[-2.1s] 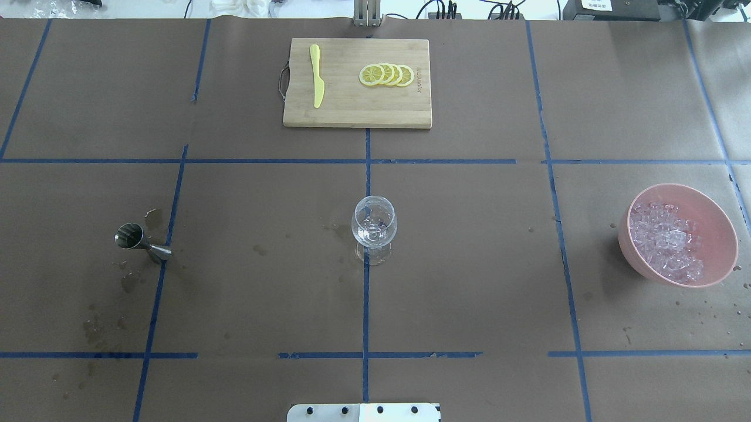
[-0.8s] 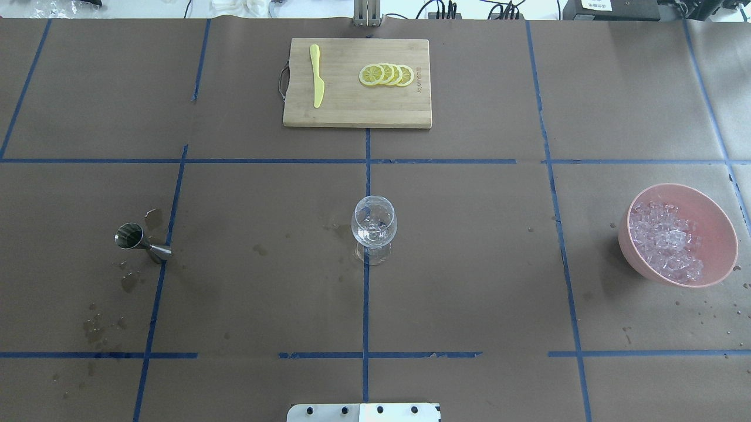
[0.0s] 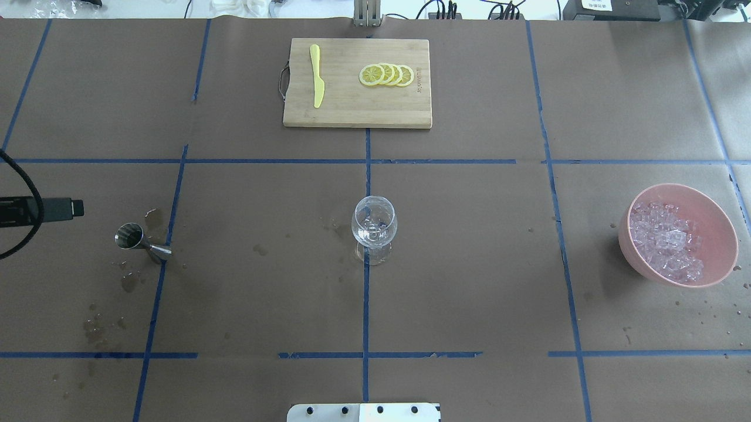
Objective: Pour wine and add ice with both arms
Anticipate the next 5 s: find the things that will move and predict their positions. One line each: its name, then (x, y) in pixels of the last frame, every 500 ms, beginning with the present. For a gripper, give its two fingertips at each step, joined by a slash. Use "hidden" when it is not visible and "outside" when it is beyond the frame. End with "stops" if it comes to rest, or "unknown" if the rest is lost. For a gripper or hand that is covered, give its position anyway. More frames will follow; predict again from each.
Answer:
steel jigger: (142, 241) (142, 241) (142, 241) (142, 241) (142, 241) (142, 241) (142, 241) (142, 241) (141, 240) (145, 230) (155, 206)
robot's left gripper: (22, 211)/(79, 209) (49, 271)/(104, 265) (83, 289)/(135, 284) (110, 274)/(159, 272) (127, 264)/(174, 262) (125, 248)/(169, 245) (133, 240)/(166, 237) (136, 236)/(159, 234) (140, 236)/(159, 235) (146, 231)/(157, 229) (153, 211)/(165, 210)

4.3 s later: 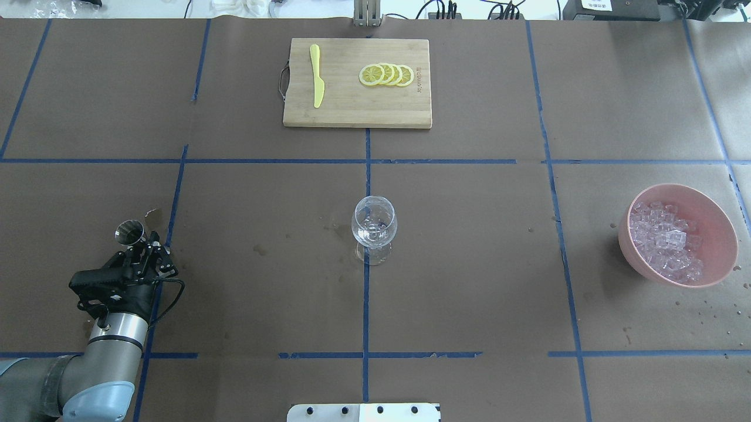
steel jigger: (141, 239) (151, 215) (161, 190) (180, 168) (207, 148) (245, 144) (298, 176) (321, 185) (335, 192) (334, 197) (331, 198)
robot's left gripper: (145, 234)/(155, 233) (150, 218)/(160, 217) (165, 195)/(177, 194) (173, 153)/(186, 153) (204, 142)/(217, 143) (253, 148)/(266, 150) (298, 179)/(311, 183) (309, 180)/(320, 186) (320, 180)/(330, 188) stops
robot's right gripper: outside outside (732, 139)/outside (694, 163)/(739, 171) (666, 190)/(711, 197) (661, 208)/(706, 214) (664, 218)/(710, 223) stops

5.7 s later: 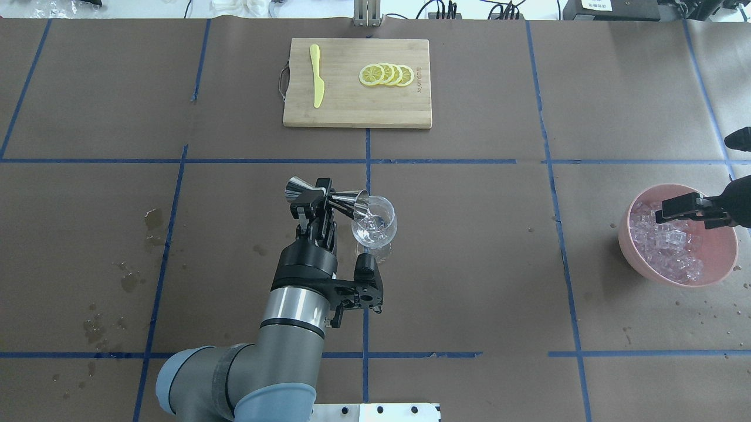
steel jigger: (327, 197) (323, 191) (320, 186) (318, 183) (306, 179) (277, 174) (237, 171) (201, 174) (173, 176) (167, 176) (163, 176)
robot's left gripper: (325, 180)/(328, 188) (321, 172)/(322, 181) (318, 166)/(319, 174) (318, 164)/(318, 172) (310, 158)/(312, 166) (273, 152)/(278, 160) (230, 150)/(237, 158) (196, 153)/(204, 160) (165, 155)/(174, 162) (160, 156)/(169, 162) (156, 156)/(165, 163)
robot's right gripper: (658, 218)/(703, 223) (657, 218)/(702, 223) (654, 219)/(700, 224) (650, 220)/(695, 226) (649, 220)/(693, 225) (649, 221)/(694, 225) (653, 226)/(699, 230) (652, 235)/(697, 240) (656, 240)/(688, 242) stops

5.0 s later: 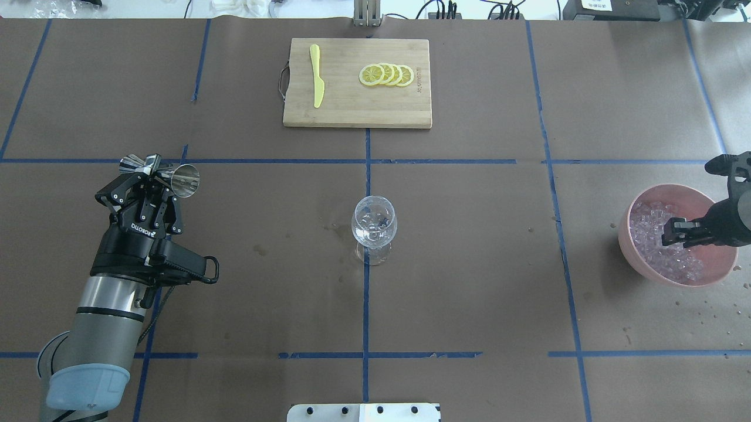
steel jigger: (163, 176) (150, 179) (140, 187) (139, 197) (140, 205) (140, 210) (142, 214) (141, 216) (140, 217) (136, 218) (132, 219)
clear ice cube: (664, 237) (670, 232) (675, 222) (676, 209) (669, 194) (655, 180) (638, 167) (626, 160) (614, 154) (606, 150) (604, 149)
robot's left gripper: (156, 156)/(165, 163) (147, 158)/(157, 165) (130, 165)/(141, 172) (140, 184)/(152, 189) (146, 195)/(158, 198) (143, 201)/(155, 203) (151, 208)/(161, 209) (149, 213)/(158, 214) (147, 216)/(157, 217) (145, 214)/(155, 215) (127, 211)/(152, 214)
robot's right gripper: (662, 240)/(685, 242) (669, 236)/(682, 237) (676, 223)/(690, 225) (677, 209)/(691, 211) (671, 195)/(685, 196) (650, 179)/(663, 182) (635, 167)/(647, 170) (622, 161)/(634, 164) (607, 153)/(618, 157) stops

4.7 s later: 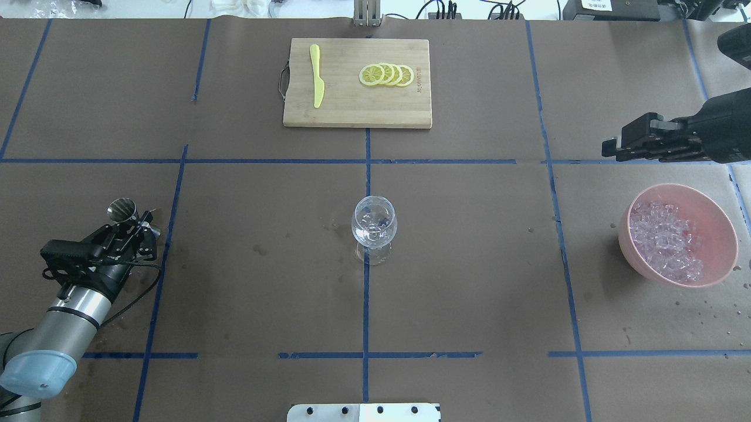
clear ice cube: (604, 149) (603, 149) (596, 145) (546, 148) (474, 167) (415, 197) (383, 206) (368, 202) (364, 202) (366, 208) (370, 216)
robot's left gripper: (137, 212)/(150, 214) (121, 213)/(156, 217) (116, 219)/(159, 226) (111, 227)/(155, 236) (99, 242)/(142, 252) (89, 259)/(131, 272) (80, 277)/(122, 290) (80, 292)/(123, 302) (79, 296)/(125, 305) (75, 285)/(123, 292) (94, 262)/(149, 265)
robot's right gripper: (602, 150)/(614, 154) (602, 150)/(613, 154) (597, 147)/(608, 150) (550, 147)/(562, 152) (472, 170)/(485, 174) (414, 199)/(428, 202) (383, 212)/(397, 214) (366, 202)/(381, 204) (366, 204)/(380, 206) (360, 211)/(384, 215) (348, 210)/(399, 218)

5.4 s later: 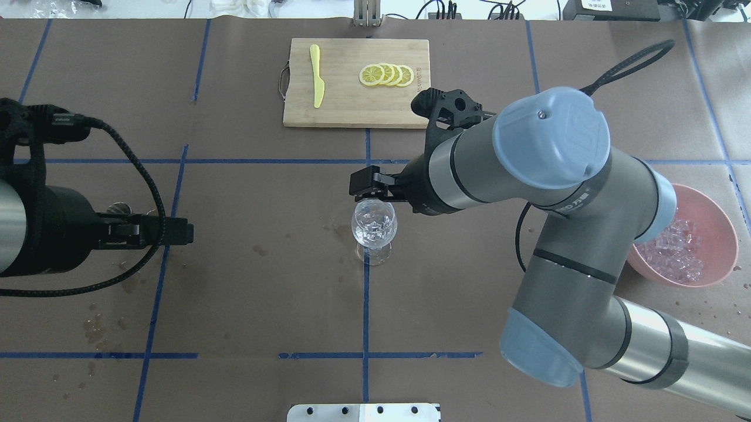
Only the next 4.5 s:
robot's left gripper: (124, 233)/(189, 233) (112, 165)/(183, 173) (87, 54)/(152, 66) outside/(28, 32) outside outside outside stops
robot's right gripper: (360, 195)/(413, 205) (432, 148)/(484, 158) (537, 123)/(589, 123) (641, 114)/(692, 105) (742, 136)/outside outside outside outside outside outside

